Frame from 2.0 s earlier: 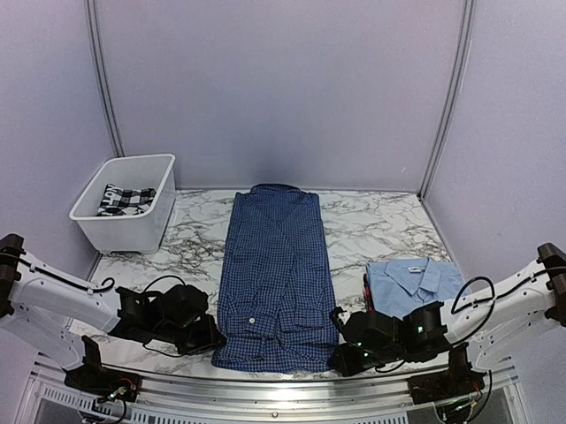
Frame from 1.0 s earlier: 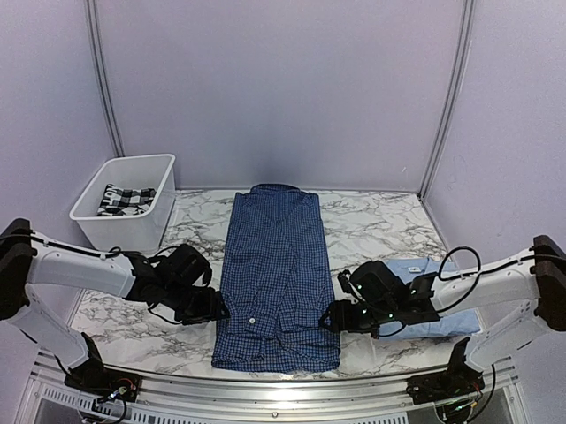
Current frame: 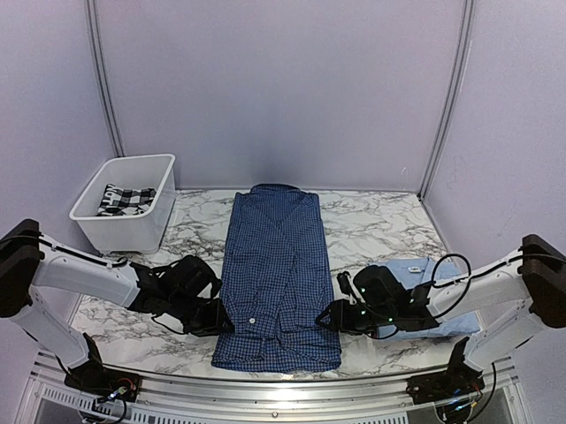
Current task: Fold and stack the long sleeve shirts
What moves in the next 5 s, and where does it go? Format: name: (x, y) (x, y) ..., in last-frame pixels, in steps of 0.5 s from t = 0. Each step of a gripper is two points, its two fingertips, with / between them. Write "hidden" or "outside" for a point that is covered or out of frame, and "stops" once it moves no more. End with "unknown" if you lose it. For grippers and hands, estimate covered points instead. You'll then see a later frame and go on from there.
navy checked shirt: (276, 284) (276, 284) (277, 274) (278, 247) (277, 240) stops
robot's left gripper: (227, 332)/(234, 331) (231, 335)/(231, 335) (242, 308)/(242, 308) (243, 255)/(243, 255) (239, 253)/(239, 253) (224, 247)/(240, 236) (229, 249)/(241, 243) (210, 282)/(227, 275) (219, 278)/(230, 273) (228, 272)/(230, 272) (241, 238)/(241, 238)
robot's right gripper: (316, 322)/(328, 324) (321, 326)/(321, 326) (315, 300)/(315, 300) (313, 253)/(313, 253) (312, 253)/(312, 253) (313, 239)/(323, 242) (303, 241)/(315, 241) (316, 272)/(330, 270) (315, 276)/(328, 274) (318, 273)/(326, 273) (317, 241)/(317, 241)

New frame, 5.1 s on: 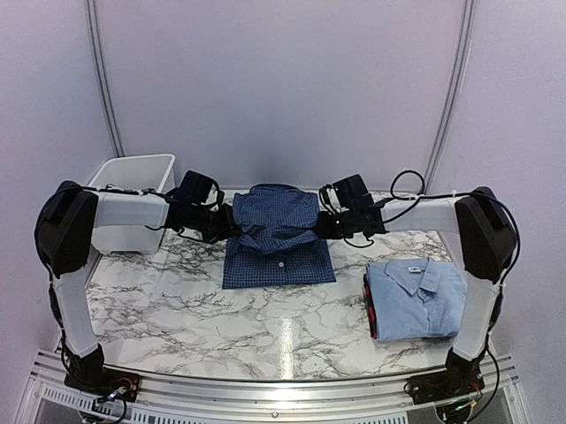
robot's left gripper: (241, 231)/(241, 231) (222, 227)/(236, 217) (219, 220)/(228, 213) (247, 243)/(248, 242) (242, 236)/(243, 235) (237, 235)/(239, 234) (233, 231)/(236, 229) (225, 223)/(228, 221) (223, 230)/(226, 228) (222, 235)/(225, 233) (220, 236)/(223, 235)
robot's right gripper: (314, 230)/(318, 230) (309, 216)/(324, 217) (317, 210)/(329, 211) (276, 243)/(281, 243) (275, 236)/(285, 235) (304, 229)/(317, 230) (317, 228)/(329, 229) (304, 215)/(315, 216) (304, 223)/(314, 223) (308, 225)/(311, 224) (315, 218)/(315, 218)

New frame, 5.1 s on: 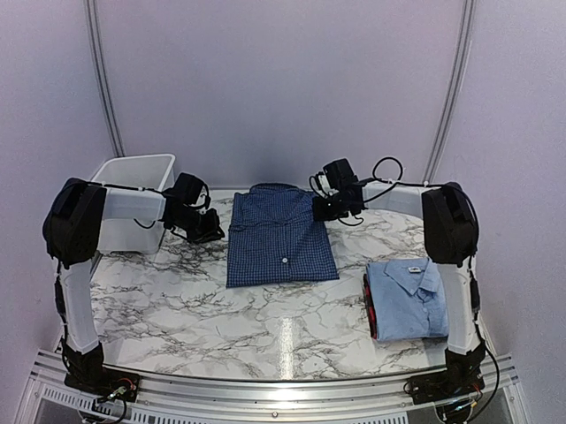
navy checked shirt: (279, 238) (280, 238) (282, 238) (283, 238) (284, 238) (284, 238) (284, 238) (284, 238) (275, 241) (267, 248) (266, 249)
robot's left gripper: (220, 237)/(223, 235) (218, 243)/(221, 241) (229, 246)/(232, 245) (225, 263)/(228, 261) (224, 271)/(228, 269) (228, 282)/(235, 277) (230, 285)/(239, 280) (239, 286)/(240, 285) (226, 282)/(226, 282) (211, 296)/(211, 296) (211, 296)/(211, 296)
robot's right gripper: (316, 215)/(316, 215) (313, 219)/(324, 217) (306, 225)/(309, 225) (314, 233)/(325, 233) (315, 232)/(328, 232) (288, 266)/(301, 262) (287, 267)/(303, 262) (287, 267)/(304, 261) (301, 265)/(318, 260) (318, 285)/(330, 282) (312, 285)/(326, 282)

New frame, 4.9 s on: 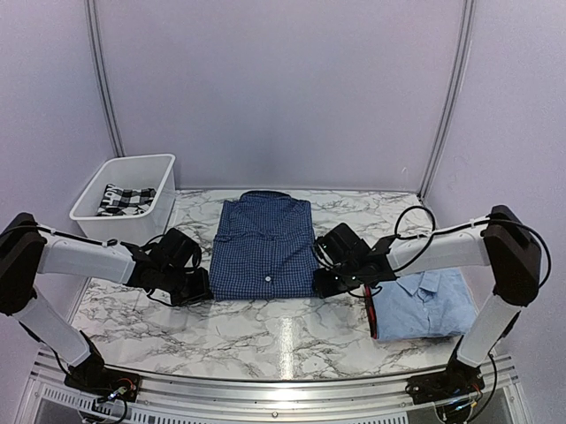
navy checked shirt: (266, 249) (266, 250) (266, 250) (264, 251) (264, 251) (263, 251) (262, 251) (264, 248) (269, 249) (271, 279) (269, 277)
robot's left gripper: (211, 296)/(211, 296) (211, 296)/(211, 296) (211, 298)/(211, 298) (210, 299)/(210, 299) (210, 299)/(210, 299) (208, 297)/(208, 297) (196, 295)/(196, 295) (213, 222)/(213, 222) (228, 236)/(228, 236) (224, 270)/(224, 270) (214, 251)/(214, 251)
robot's right gripper: (313, 288)/(326, 284) (310, 288)/(325, 284) (320, 296)/(333, 293) (319, 300)/(327, 299) (318, 300)/(322, 299) (321, 297)/(321, 297) (322, 297)/(322, 297) (310, 223)/(310, 223) (315, 231)/(315, 231) (322, 267)/(322, 267) (321, 238)/(321, 238)

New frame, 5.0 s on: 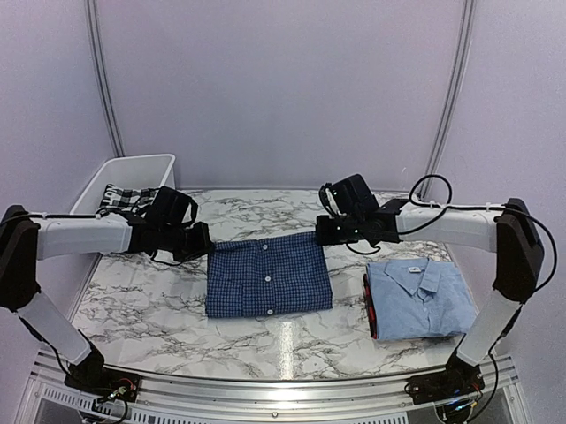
navy checked shirt: (269, 276) (264, 271) (260, 265) stops
robot's left gripper: (213, 247)/(213, 247) (212, 245)/(212, 245) (208, 238)/(208, 238) (195, 223)/(206, 219) (213, 234)/(216, 233) (210, 240)/(213, 239) (210, 238)/(213, 237) (212, 231)/(218, 229) (195, 244)/(208, 239) (192, 268)/(208, 261) (197, 275)/(212, 269)
robot's right gripper: (319, 233)/(319, 233) (316, 236)/(316, 236) (314, 227)/(315, 227) (293, 224)/(299, 223) (282, 234)/(286, 233) (284, 230)/(293, 228) (292, 230)/(297, 229) (296, 237)/(304, 236) (295, 223)/(308, 221) (260, 264)/(274, 257) (262, 278)/(277, 270)

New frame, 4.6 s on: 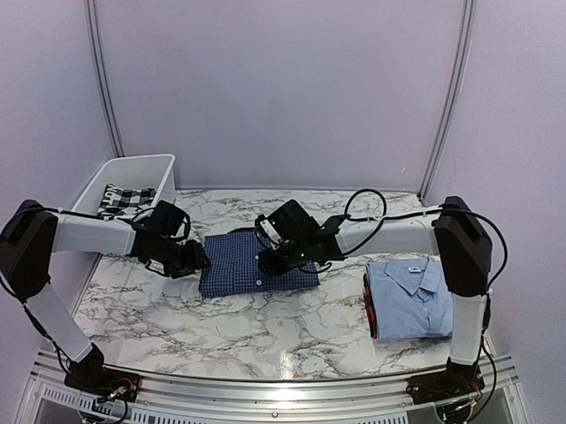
navy checked shirt: (258, 262) (258, 262) (259, 262) (260, 263) (256, 263) (220, 264) (256, 252) (266, 248) (266, 248) (268, 251) (272, 262)
robot's left gripper: (194, 271)/(210, 264) (199, 274)/(213, 269) (207, 273)/(215, 270) (213, 274)/(213, 274) (210, 268)/(210, 268) (175, 229)/(175, 229) (281, 214)/(288, 213) (277, 216)/(298, 214) (207, 258)/(226, 254) (217, 272)/(235, 268) (233, 271)/(235, 271)
robot's right gripper: (260, 267)/(275, 260) (263, 281)/(278, 273) (263, 281)/(280, 272) (295, 259)/(312, 254) (309, 274)/(320, 271) (263, 294)/(275, 290) (306, 255)/(322, 254) (319, 261)/(336, 260) (317, 253)/(332, 252) (315, 257)/(329, 255) (318, 261)/(321, 261)

